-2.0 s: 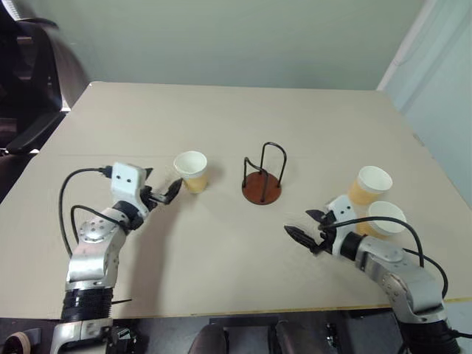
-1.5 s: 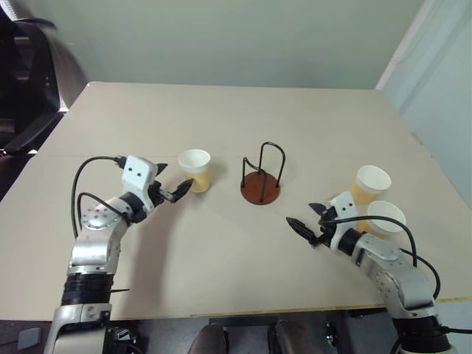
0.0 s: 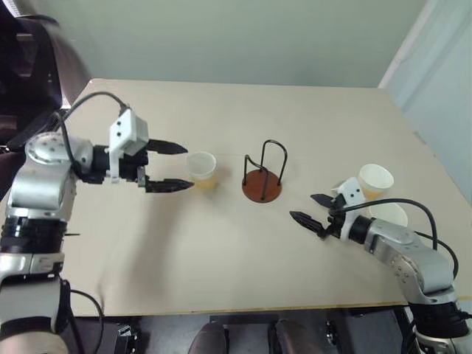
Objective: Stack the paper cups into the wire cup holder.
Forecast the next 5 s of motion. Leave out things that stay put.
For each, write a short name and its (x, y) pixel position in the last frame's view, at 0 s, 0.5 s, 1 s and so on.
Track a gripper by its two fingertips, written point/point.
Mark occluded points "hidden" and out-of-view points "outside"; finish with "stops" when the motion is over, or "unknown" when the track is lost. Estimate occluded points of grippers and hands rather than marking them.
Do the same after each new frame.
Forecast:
wire cup holder with wooden base: (265, 175) (262, 174) (262, 174) (263, 173) (268, 172) (265, 182) (262, 198) (267, 201) stops
left gripper: (189, 151)/(195, 184) (192, 164)/(197, 195) (187, 166)/(195, 195) (186, 169)/(194, 198) (186, 168)/(195, 197) (187, 164)/(196, 194) (189, 164)/(197, 194) (192, 165)/(199, 195) (196, 164)/(204, 193) (202, 163)/(210, 192) (206, 163)/(214, 192)
right gripper: (310, 195)/(289, 212) (298, 189)/(277, 203) (280, 177)/(258, 192) (274, 175)/(256, 187) (278, 186)/(275, 189) (278, 193)/(276, 197) (276, 209)/(274, 214) (285, 208)/(281, 214) (299, 193)/(289, 207) (319, 168)/(304, 188) (348, 157)/(334, 179)

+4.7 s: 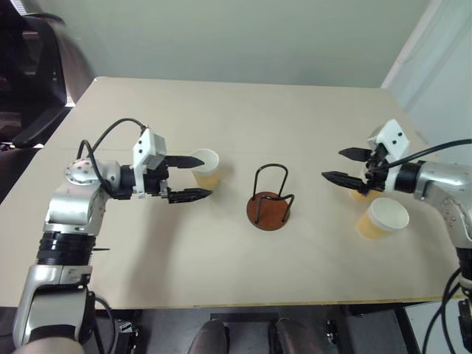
yellow and white paper cup: (371, 181) (371, 181) (371, 181) (367, 182) (343, 176) (324, 166) (305, 157) (298, 163) (291, 169) (284, 182) (276, 195)
left gripper: (205, 163)/(213, 192) (207, 163)/(215, 192) (209, 162)/(216, 192) (209, 163)/(215, 193) (208, 163)/(213, 193) (215, 160)/(218, 191) (223, 158)/(223, 189) stops
right gripper: (338, 153)/(322, 173) (355, 159)/(342, 183) (369, 167)/(360, 190) (365, 178)/(361, 189) (344, 177)/(339, 185) (328, 166)/(321, 176) (312, 156)/(302, 167) (305, 163)/(295, 174) (297, 170)/(288, 181) (292, 170)/(286, 188) (303, 169)/(299, 199)

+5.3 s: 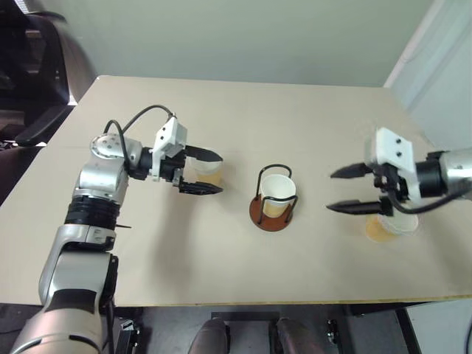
yellow and white paper cup: (392, 221) (392, 221) (392, 221) (389, 214) (385, 206) (367, 171) (338, 170) (309, 168) (296, 170) (284, 190) (281, 192)
left gripper: (223, 160)/(223, 190) (228, 162)/(227, 193) (233, 164)/(230, 196) (233, 166)/(229, 198) (232, 167)/(228, 199) (230, 168)/(227, 199) (230, 168)/(227, 199) (231, 168)/(228, 199) (232, 168)/(228, 199) (230, 169)/(226, 199) (225, 167)/(223, 198)
right gripper: (330, 176)/(326, 206) (367, 198)/(365, 228) (404, 220)/(403, 249) (400, 216)/(398, 238) (395, 212)/(391, 224) (379, 180)/(372, 188) (351, 177)/(343, 187) (324, 174)/(314, 186) (313, 176)/(302, 189) (299, 182)/(301, 201) (290, 112)/(283, 139)

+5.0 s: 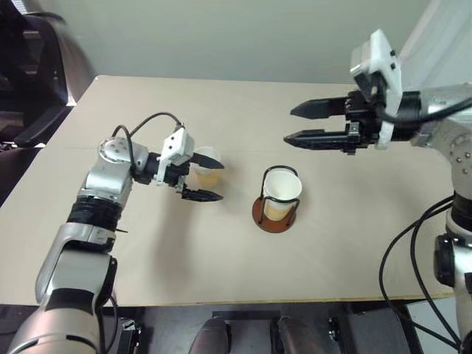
yellow and white paper cup: (207, 167) (207, 167) (206, 167) (209, 165) (210, 166) (210, 165) (216, 153) (251, 126) (266, 139) (282, 151) (280, 156)
left gripper: (225, 167)/(223, 198) (220, 154)/(214, 185) (219, 139)/(208, 171) (211, 145)/(199, 176) (215, 157)/(205, 188) (216, 166)/(209, 186) (219, 162)/(214, 170) (252, 138)/(248, 146) (265, 152)/(260, 160) (277, 165)/(273, 173) (275, 169)/(271, 177)
right gripper: (290, 112)/(283, 139) (295, 126)/(288, 151) (306, 139)/(299, 164) (312, 139)/(306, 163) (315, 145)/(309, 168) (319, 154)/(313, 177) (330, 173)/(326, 196) (345, 197)/(344, 220) (348, 199)/(347, 222) (352, 201)/(351, 224) (351, 201)/(350, 225)

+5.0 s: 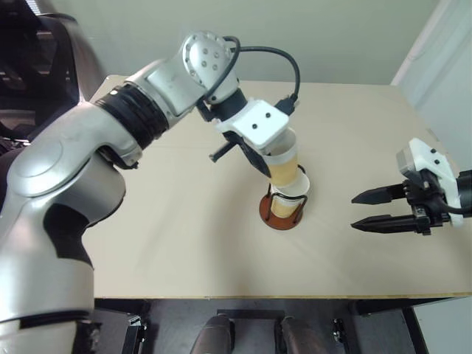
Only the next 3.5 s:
yellow and white paper cup: (280, 156) (279, 158) (282, 166) (285, 176) (289, 186) (287, 185) (285, 185) (282, 183)
left gripper: (275, 169)/(271, 177) (273, 170)/(268, 178) (278, 169)/(267, 180) (284, 167)/(266, 184) (291, 166)/(264, 187) (252, 158)/(236, 181) (200, 152)/(205, 170) (176, 148)/(191, 164)
right gripper: (351, 201)/(350, 225) (350, 200)/(348, 224) (349, 200)/(348, 224) (349, 200)/(348, 224) (349, 201)/(347, 224) (345, 189)/(340, 210) (340, 175)/(331, 192) (333, 173)/(324, 189)

